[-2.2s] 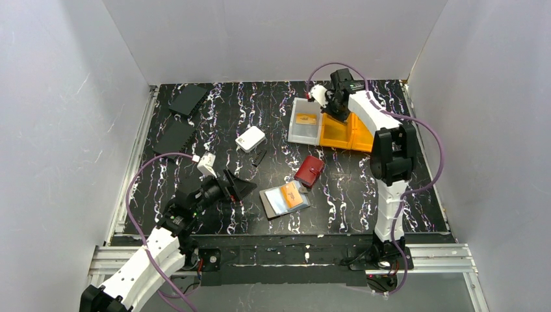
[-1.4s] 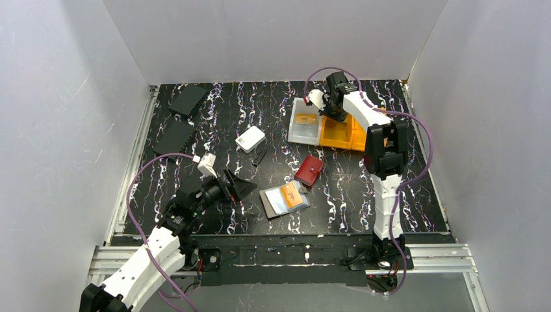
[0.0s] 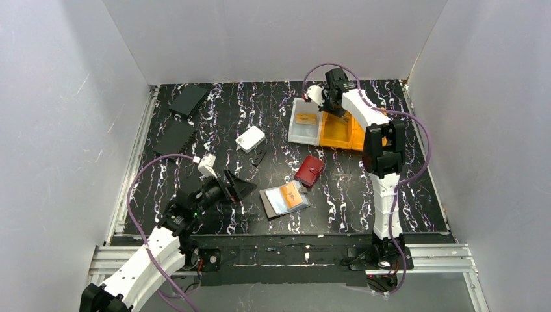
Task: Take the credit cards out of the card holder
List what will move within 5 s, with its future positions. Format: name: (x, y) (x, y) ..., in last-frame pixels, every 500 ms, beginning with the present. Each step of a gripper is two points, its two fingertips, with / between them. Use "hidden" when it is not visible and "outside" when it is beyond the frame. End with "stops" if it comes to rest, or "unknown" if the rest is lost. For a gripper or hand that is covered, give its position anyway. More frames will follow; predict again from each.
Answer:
left gripper: (257, 186)/(256, 184) (257, 187)/(256, 184) (257, 187)/(256, 185) (257, 187)/(256, 185) (258, 188)/(257, 185) (258, 188)/(257, 185) (258, 188)/(257, 185) (261, 185)/(260, 183) (274, 187)/(272, 184) (290, 191)/(288, 187) (294, 196)/(291, 190)
right gripper: (337, 117)/(339, 115) (337, 119)/(339, 116) (337, 120)/(339, 118) (337, 121)/(339, 118) (337, 122)/(339, 119) (337, 122)/(339, 120) (336, 118)/(341, 115) (336, 118)/(342, 116) (331, 141)/(336, 140) (323, 171)/(328, 173) (315, 179)/(320, 182)

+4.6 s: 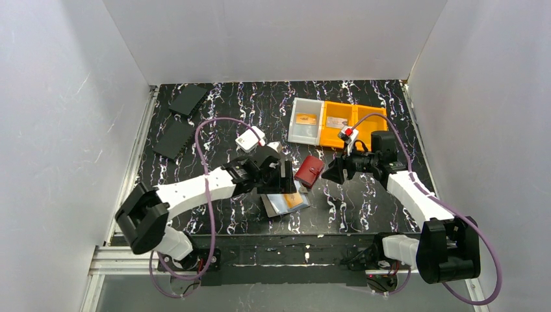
left gripper: (293, 192)/(290, 187) (294, 197)/(291, 191) (292, 201)/(290, 195) (288, 203)/(287, 198) (287, 204)/(286, 200) (286, 204)/(285, 200) (286, 203)/(284, 199) (285, 202)/(283, 198) (283, 200)/(282, 198) (278, 202)/(277, 199) (278, 198)/(277, 195)
right gripper: (322, 176)/(326, 178) (314, 180)/(318, 183) (304, 187)/(309, 189) (297, 191)/(301, 192) (292, 191)/(297, 193) (289, 191)/(294, 193) (288, 190)/(292, 192) (288, 190)/(292, 191) (288, 190)/(292, 191) (287, 191)/(291, 193) (291, 189)/(296, 191)

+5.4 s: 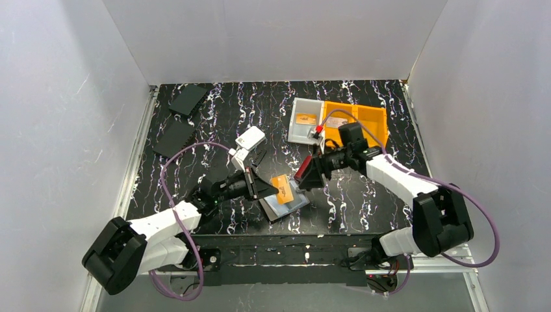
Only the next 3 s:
orange credit card: (282, 189) (294, 177) (299, 172) (303, 154) (306, 132) (307, 119) (306, 118)
left gripper: (279, 192)/(278, 190) (290, 180)/(289, 177) (295, 175)/(294, 172) (287, 176)/(286, 173) (274, 180)/(273, 177) (266, 185)/(265, 183) (264, 190)/(263, 188)
right gripper: (298, 185)/(303, 189) (314, 163)/(312, 173) (306, 172)/(306, 177) (306, 157)/(307, 160) (310, 133)/(311, 136) (309, 119)/(311, 121) (305, 116)/(308, 117)

